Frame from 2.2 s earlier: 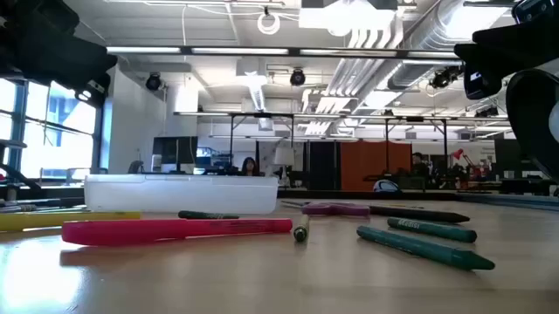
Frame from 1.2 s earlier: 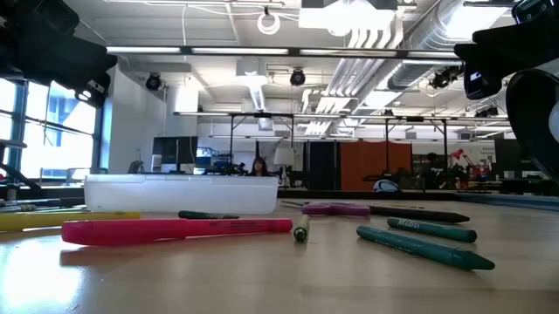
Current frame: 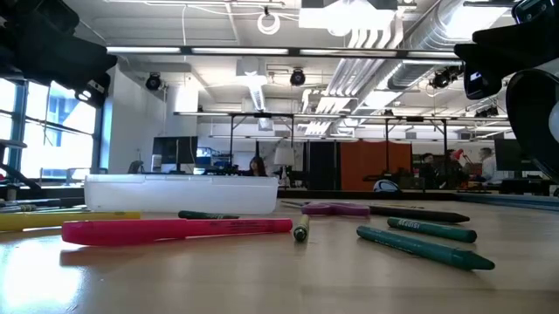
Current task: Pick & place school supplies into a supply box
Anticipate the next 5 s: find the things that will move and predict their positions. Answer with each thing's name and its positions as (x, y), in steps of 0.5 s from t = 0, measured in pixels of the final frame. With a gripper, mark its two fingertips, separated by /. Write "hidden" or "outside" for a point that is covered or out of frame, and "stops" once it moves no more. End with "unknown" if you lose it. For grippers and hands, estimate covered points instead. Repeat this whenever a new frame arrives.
robot's left gripper: (114, 60)/(102, 49) (114, 60)/(102, 49) (114, 60)/(102, 49) (114, 60)/(102, 49) (114, 60)/(102, 49) (98, 56)/(81, 43) (98, 56)/(82, 43) (106, 59)/(93, 46) (110, 61)/(98, 47) (120, 48)/(109, 32) (147, 34)/(139, 19)
robot's right gripper: (471, 38)/(458, 48) (472, 38)/(458, 48) (472, 38)/(458, 48) (472, 38)/(458, 48) (472, 38)/(458, 48) (473, 41)/(459, 50) (487, 31)/(470, 42) outside/(472, 9) outside outside outside

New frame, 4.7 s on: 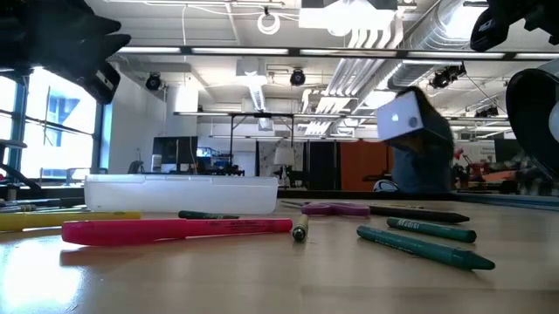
brown crayon: (404, 207) (404, 207) (404, 207) (404, 207) (404, 207) (404, 207) (404, 207) (405, 206) (347, 167) (287, 129) hidden
robot's left gripper: (130, 38)/(119, 22) (148, 35)/(139, 21) (156, 51)/(152, 38) (160, 38)/(164, 31) (160, 40)/(165, 34) (158, 45)/(163, 39) stops
robot's right gripper: outside outside/(449, 5) (422, 46)/(421, 51) (388, 91)/(390, 94) (367, 160)/(371, 162) (377, 194)/(380, 194) (384, 204)/(388, 202) (393, 216)/(395, 215) (350, 172)/(350, 172) (234, 138)/(234, 139) (224, 187)/(224, 187)

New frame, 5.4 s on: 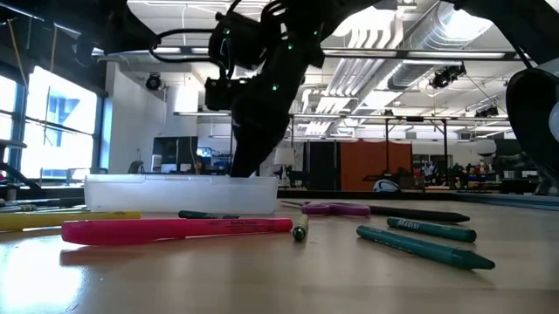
translucent plastic supply box: (182, 194) (182, 194) (182, 194) (182, 194) (182, 194) (182, 194) (179, 194) (184, 194) (199, 194) (209, 194) (209, 194)
orange pencil: hidden hidden hidden hidden (363, 187) (268, 135) (225, 126) (211, 128) hidden hidden hidden
robot's right gripper: (234, 181)/(235, 181) (342, 133)/(341, 133) (378, 198)/(381, 195) (369, 217)/(373, 215) (353, 201)/(354, 201) (229, 103)/(230, 103) (187, 103)/(187, 103) (196, 142)/(196, 142) (203, 152)/(205, 152) (263, 122)/(265, 124) (347, 195)/(347, 192)

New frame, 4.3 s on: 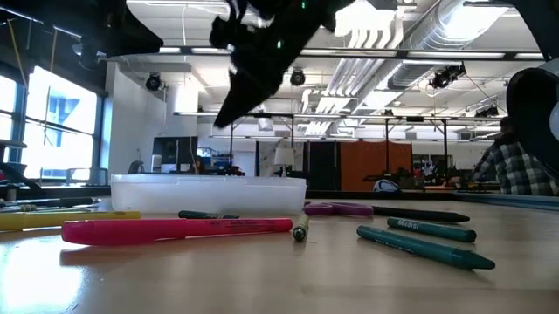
translucent plastic supply box: (209, 194) (209, 194) (209, 194) (209, 194) (209, 194) (209, 194) (195, 194) (159, 194) (124, 194) (103, 194) (103, 194)
purple-handled scissors: (331, 208) (331, 208) (331, 208) (333, 208) (340, 208) (346, 208) (327, 193) (271, 154) (214, 116) (180, 109) (178, 152)
robot's right gripper: (222, 123)/(224, 123) (319, 177)/(320, 175) (352, 202)/(351, 199) (337, 203)/(339, 201) (346, 203)/(346, 200) (345, 182)/(345, 179) (368, 218)/(368, 215) (350, 199)/(350, 199) (271, 112)/(271, 112) (203, 129)/(203, 129) (196, 146)/(196, 146)

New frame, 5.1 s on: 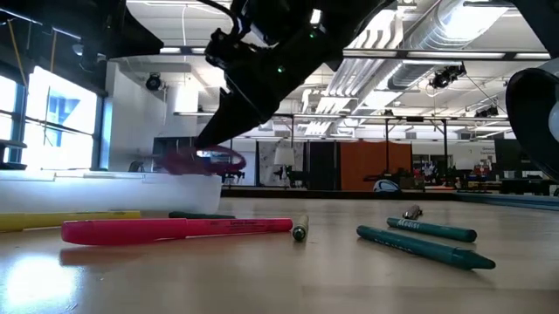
translucent plastic supply box: (103, 194) (108, 194) (112, 194) (116, 194) (126, 194) (134, 194) (149, 194) (200, 194) (225, 194) stops
purple-handled scissors: (177, 160) (175, 174) (174, 182) (178, 184) (180, 191) (177, 201) (191, 201) (231, 200) (249, 198) stops
robot's left gripper: (162, 51)/(166, 44) (161, 51)/(166, 44) (162, 51)/(166, 44) (161, 52)/(165, 45) (161, 52)/(165, 45) (161, 52)/(165, 45) (162, 52)/(166, 45) (156, 73)/(159, 62) (110, 105)/(114, 92) (12, 131)/(23, 126) (18, 168)/(32, 169)
robot's right gripper: (196, 146)/(196, 146) (194, 126)/(196, 127) (210, 159)/(212, 160) (215, 163)/(213, 164) (240, 174)/(237, 174) (214, 148)/(214, 149) (229, 182)/(230, 181) (286, 202)/(286, 201) (276, 191)/(276, 191) (257, 131)/(257, 131) (300, 72)/(300, 72)

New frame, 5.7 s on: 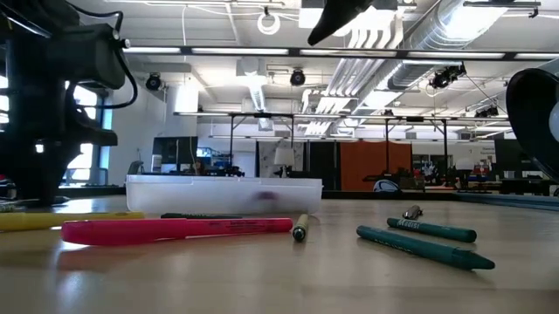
gel pen with black grip: (27, 202) (76, 171) (142, 151) (189, 143) hidden hidden hidden hidden hidden hidden hidden
robot's left gripper: (27, 208)/(42, 209) (76, 192)/(80, 192) (188, 95)/(190, 92) (242, 161)/(243, 161) (245, 192)/(242, 196) (220, 149)/(217, 153) (155, 94)/(156, 94) outside outside outside (42, 204)/(51, 206)
robot's right gripper: (310, 43)/(310, 43) (339, 77)/(339, 77) (348, 138)/(348, 138) (339, 126)/(339, 126) (346, 131)/(346, 131) (346, 131)/(346, 131) (348, 133)/(348, 133) (347, 133)/(347, 133) (338, 127)/(338, 127) stops

